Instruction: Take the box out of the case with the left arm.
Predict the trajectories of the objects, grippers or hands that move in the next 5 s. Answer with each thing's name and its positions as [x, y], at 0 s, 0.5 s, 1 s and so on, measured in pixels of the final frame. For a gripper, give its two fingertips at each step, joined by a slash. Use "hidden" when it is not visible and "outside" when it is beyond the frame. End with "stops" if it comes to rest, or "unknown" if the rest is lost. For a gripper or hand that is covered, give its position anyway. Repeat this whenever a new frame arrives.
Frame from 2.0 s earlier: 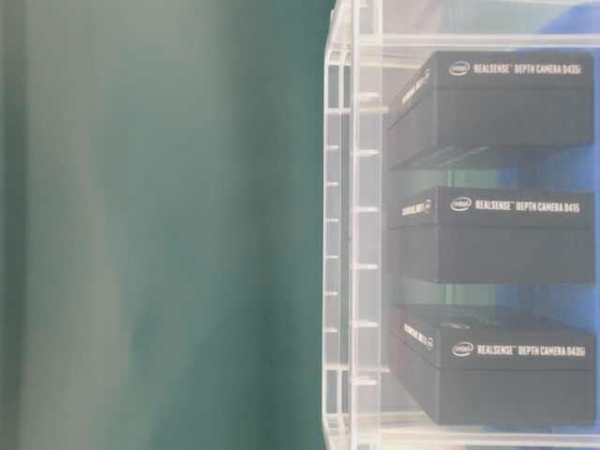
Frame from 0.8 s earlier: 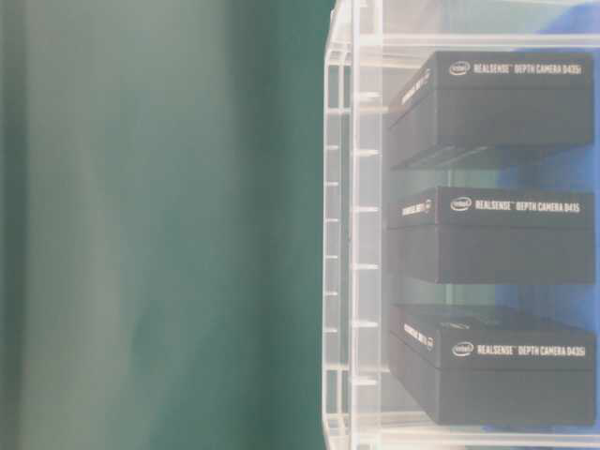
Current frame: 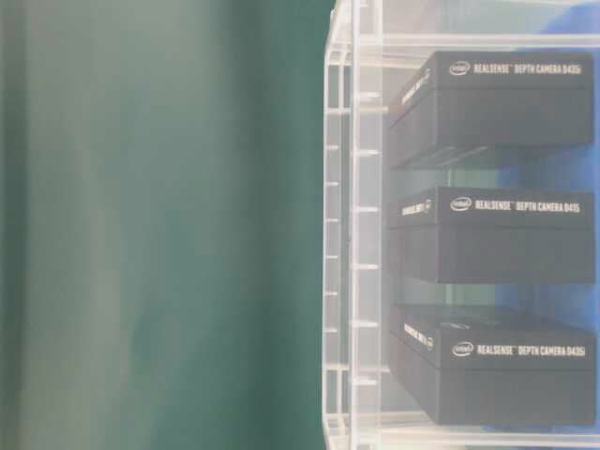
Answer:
black two-finger gripper: outside outside outside outside outside outside outside [201, 342]/[217, 427] [218, 253]/[234, 342] [242, 164]/[255, 259] [250, 149]/[262, 246]

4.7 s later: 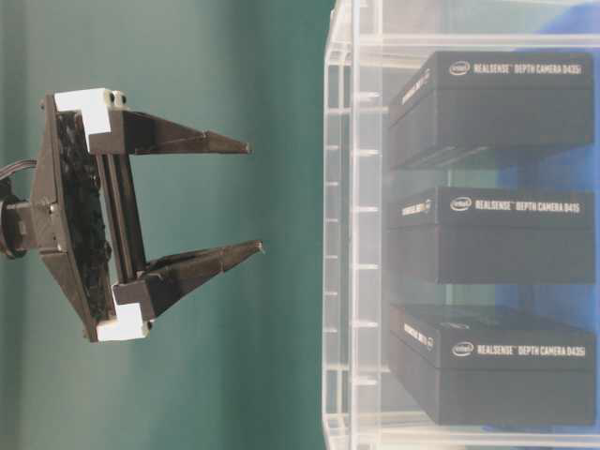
black RealSense D415 box: [488, 235] [488, 235] [488, 235] [488, 235] [488, 235] [488, 235] [488, 235] [488, 237] [488, 239] [422, 236] [355, 233]
black two-finger gripper: [249, 148]/[262, 246] [251, 149]/[262, 246] [255, 152]/[266, 248] [263, 156]/[273, 253] [294, 162]/[301, 258] [369, 176]/[372, 271] [423, 188]/[423, 283] [435, 190]/[435, 284] [448, 193]/[447, 286] [380, 189]/[385, 283] [311, 185]/[321, 279]

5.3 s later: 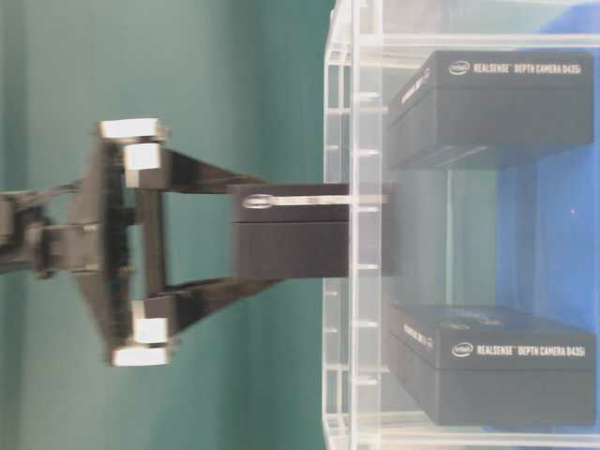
black RealSense D415 box: [314, 231] [219, 247] [183, 253] [183, 253] [182, 252] [168, 248] [119, 260] [121, 301] [293, 318] [466, 334] [598, 342]
black two-finger gripper: [269, 182]/[282, 278] [194, 201]/[203, 294] [165, 209]/[172, 301] [165, 209]/[173, 301] [164, 207]/[172, 300] [147, 197]/[158, 304] [100, 183]/[115, 336] [109, 201]/[127, 396] [286, 218]/[297, 405] [463, 235]/[468, 415] [598, 243]/[598, 416]

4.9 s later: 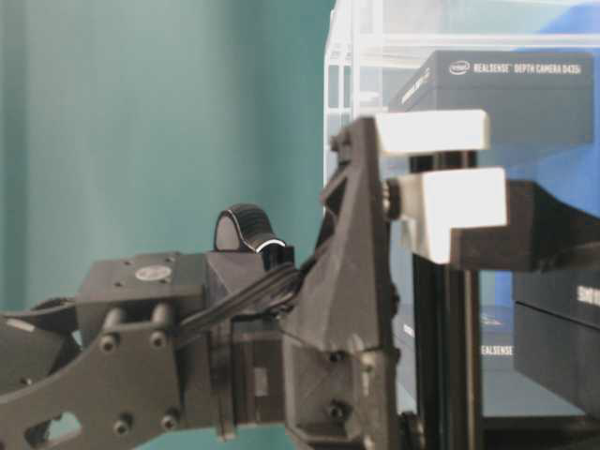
black RealSense D415 box: [598, 347] [598, 326] [598, 312] stops
black two-finger gripper: [598, 248]/[598, 422] [598, 223]/[598, 398] [598, 202]/[598, 391] [567, 207]/[573, 396] [391, 195]/[401, 374] [318, 212]/[332, 388] outside outside outside outside outside

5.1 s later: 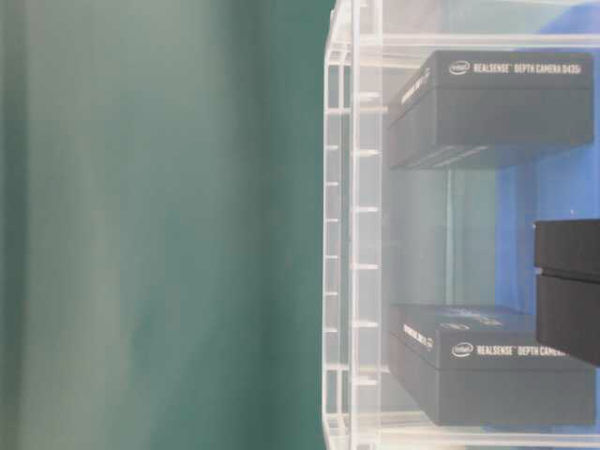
black two-finger gripper: outside outside [275, 389]/[284, 448] [279, 341]/[288, 424] [283, 305]/[293, 396] [290, 300]/[298, 394] [320, 302]/[326, 396] [370, 303]/[373, 397] [432, 302]/[431, 397] stops

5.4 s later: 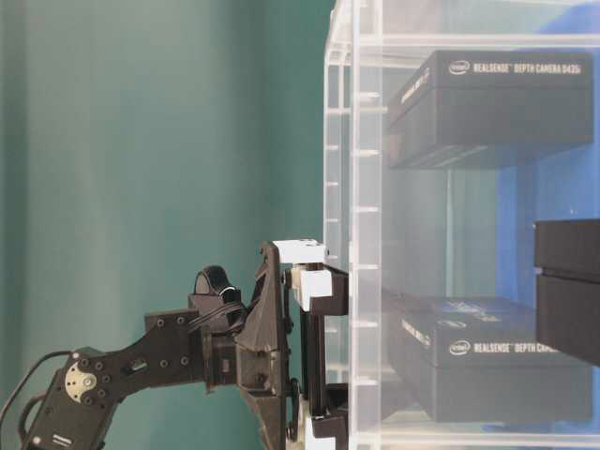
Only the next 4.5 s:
black RealSense D435i box: [487, 359] [480, 363] [332, 354] [187, 374] [184, 375] [184, 375] [184, 376] [182, 393] [173, 444] [161, 448]
black two-finger gripper: [432, 306]/[432, 392] [419, 311]/[417, 397] [276, 307]/[284, 392] [144, 321]/[155, 411] [143, 322]/[154, 412] [142, 322]/[154, 412] [142, 323]/[154, 413] [138, 334]/[150, 424] [125, 387]/[140, 448] [108, 448]/[127, 448]

